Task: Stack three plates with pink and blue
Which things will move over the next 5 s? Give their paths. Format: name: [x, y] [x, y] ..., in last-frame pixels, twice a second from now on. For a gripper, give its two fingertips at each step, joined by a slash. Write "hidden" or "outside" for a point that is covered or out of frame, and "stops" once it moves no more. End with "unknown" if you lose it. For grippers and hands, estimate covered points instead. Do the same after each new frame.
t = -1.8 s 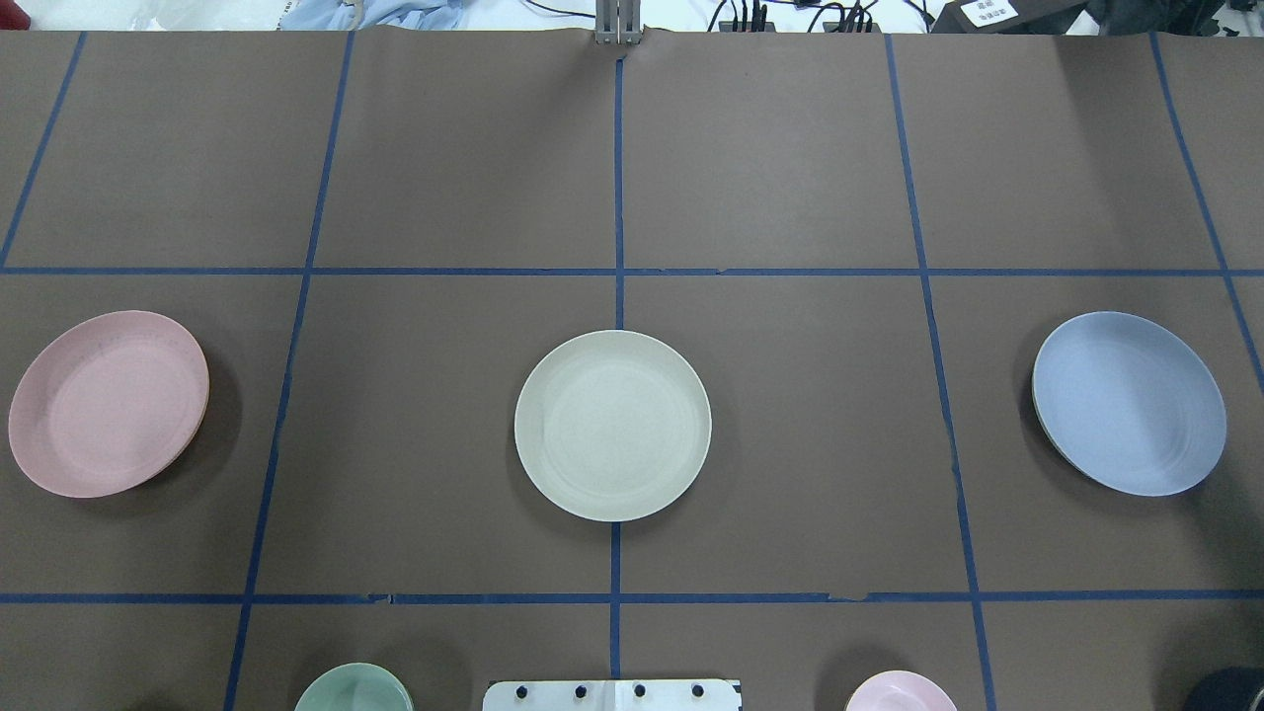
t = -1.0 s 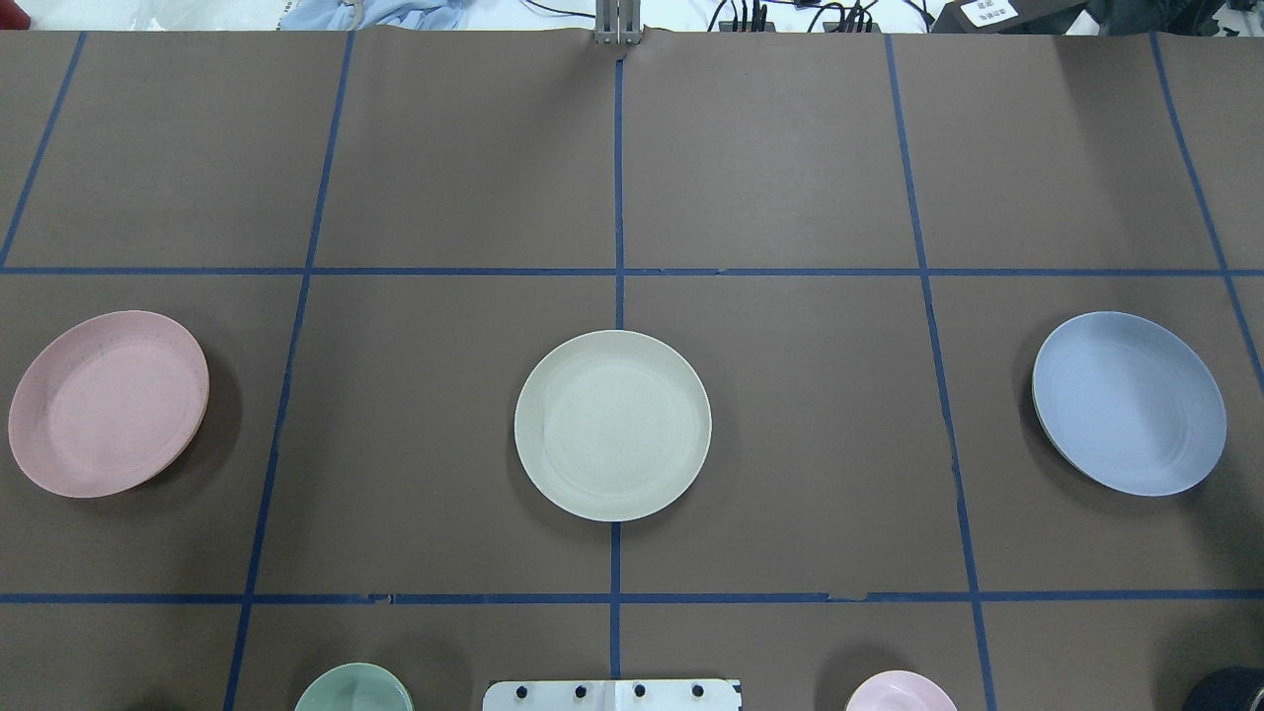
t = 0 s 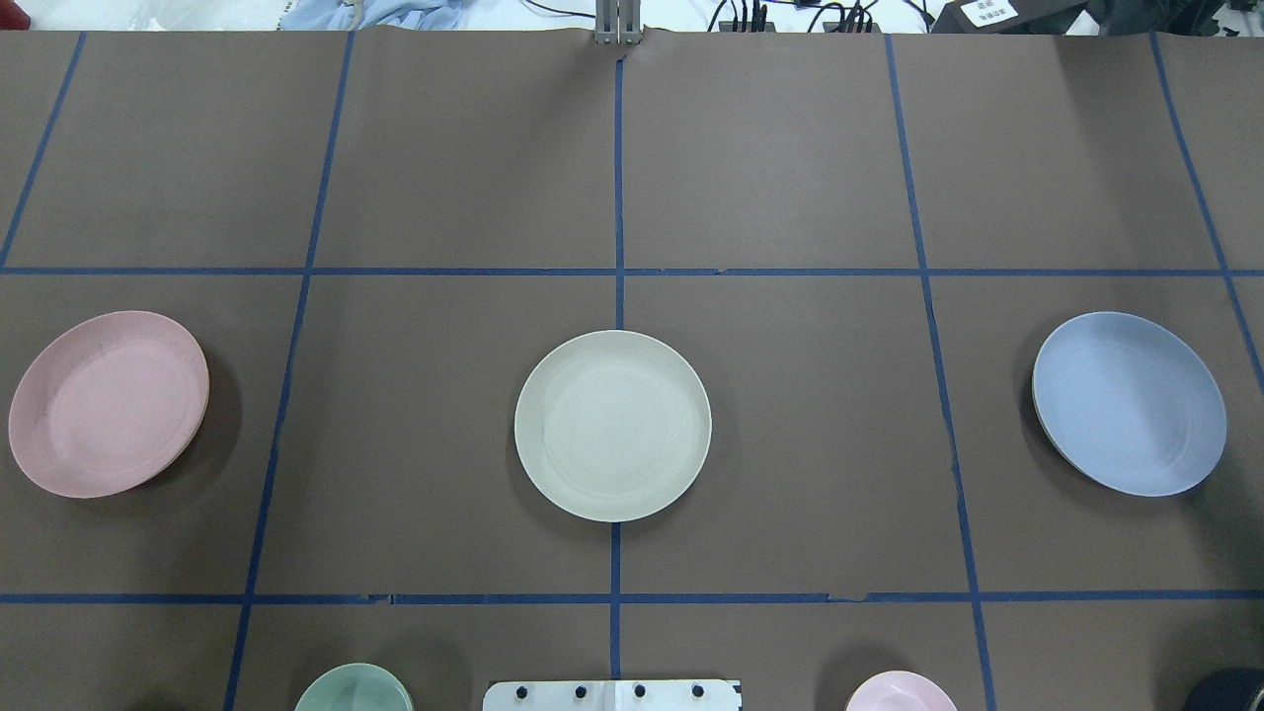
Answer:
pink plate: [109, 403] [109, 403] [109, 403] [109, 403] [110, 403] [164, 364] [236, 313] [352, 302] [484, 331] [560, 372] [586, 388]
robot's left gripper: outside outside outside/[25, 383] [4, 377]/[54, 388] [15, 383]/[52, 391] [54, 372]/[60, 372] [134, 315]/[137, 315] [247, 297]/[250, 296] [388, 341]/[391, 340] [460, 376]/[464, 375] [488, 385]/[491, 385]
robot's right gripper: outside outside outside outside outside outside outside outside [1250, 326]/outside [1234, 336]/outside [1234, 349]/outside

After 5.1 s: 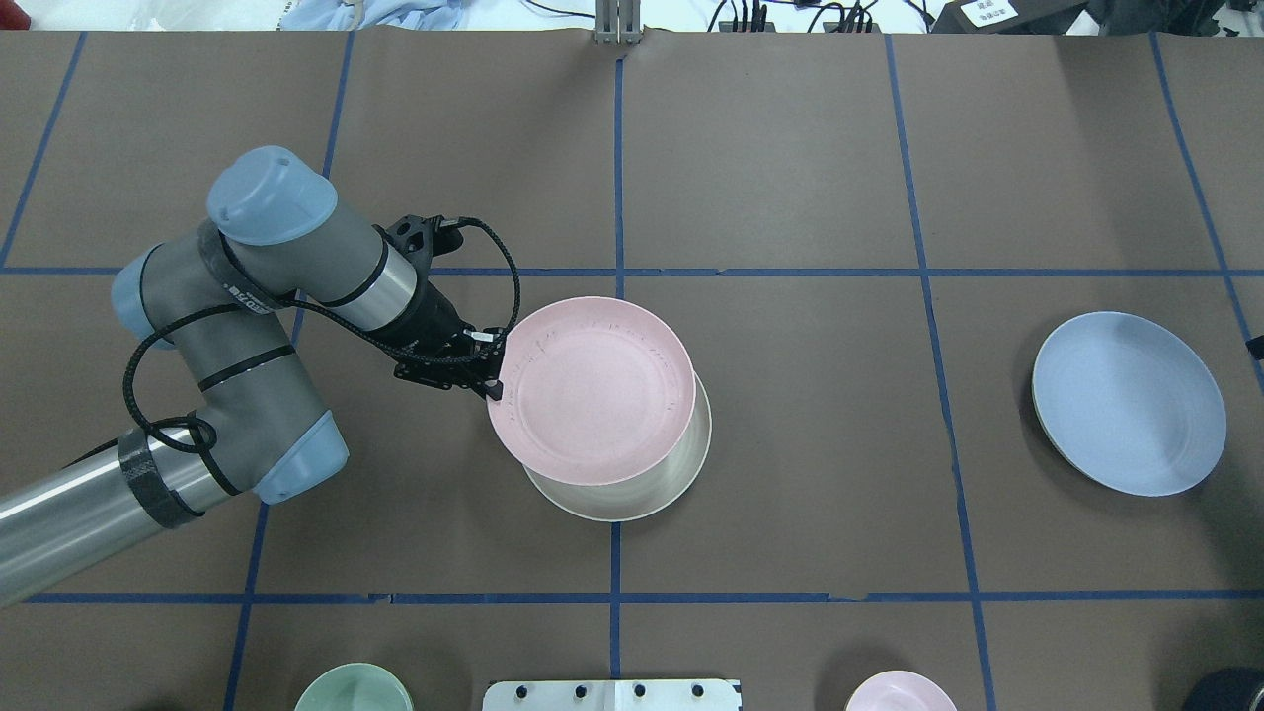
pink plate: [591, 391] [600, 404] [607, 414] [609, 420] stops
blue plate: [1130, 403] [1130, 403] [1130, 403] [1130, 403] [1130, 403] [1130, 403] [1130, 403] [1135, 402] [1077, 367] [954, 330] [797, 338]
robot's left gripper: [491, 390]/[494, 389] [502, 397]/[505, 396] [500, 391]/[529, 387] [488, 387]/[536, 381] [486, 385]/[534, 378] [486, 385]/[535, 378] [486, 382]/[536, 375] [487, 382]/[537, 374] [464, 369]/[514, 362] [348, 293]/[396, 285] [250, 298]/[298, 295]
robot's right gripper: [1234, 351]/outside [1231, 358]/outside [1226, 363]/outside [1208, 375]/outside [1179, 369]/[1236, 363] [1155, 379]/[1210, 372] [1160, 390]/[1201, 385] [1175, 394]/[1184, 393] [1145, 365]/[1153, 365] [1034, 325]/[1038, 325] [879, 344]/[883, 345]

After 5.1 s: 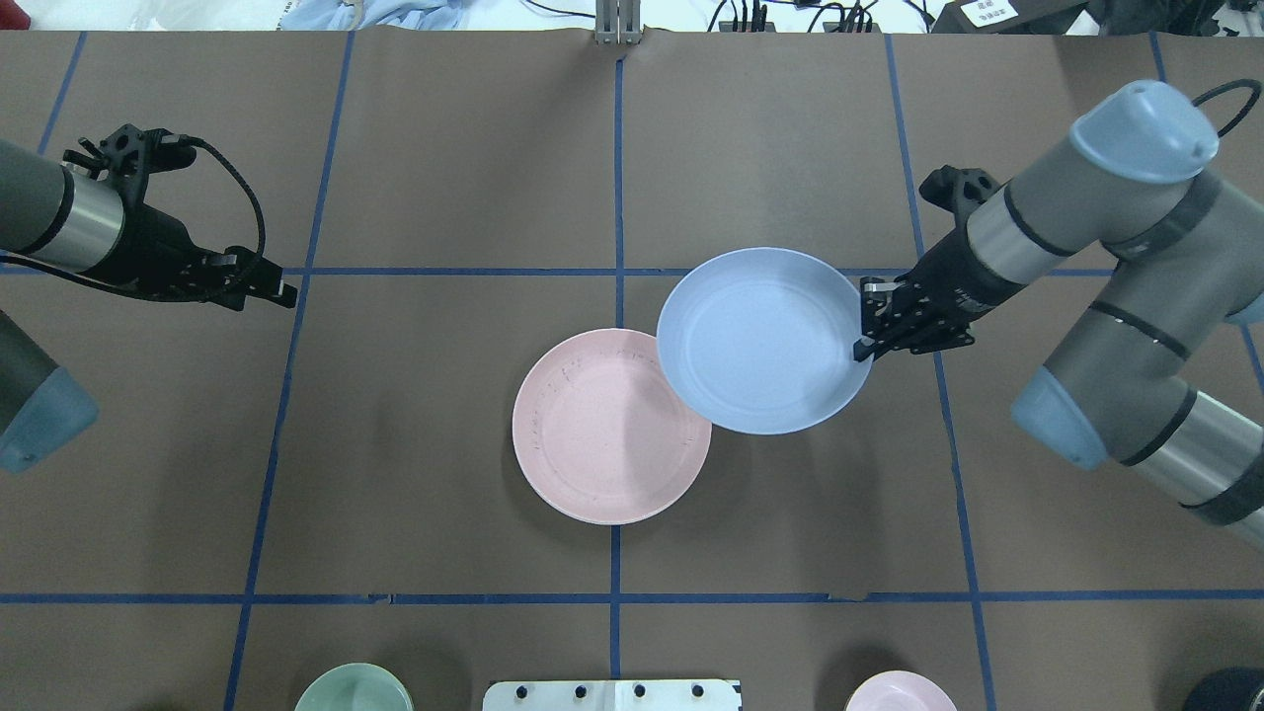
blue plate: [764, 340] [654, 394] [626, 399] [615, 399] [610, 413] stops
robot's left gripper: [243, 300]/[291, 298] [237, 300]/[285, 299] [237, 301]/[285, 300] [237, 302]/[285, 301] [240, 303]/[288, 302] [229, 303]/[281, 305] [104, 278]/[166, 294] outside outside outside outside
robot's right gripper: [849, 356]/[853, 357] [732, 418]/[736, 420] [711, 421]/[715, 423] [701, 420]/[704, 422] [691, 428]/[701, 431] [734, 382]/[792, 408] [952, 330]/[1015, 345] [1152, 325]/[1216, 327] [1261, 315]/outside outside outside

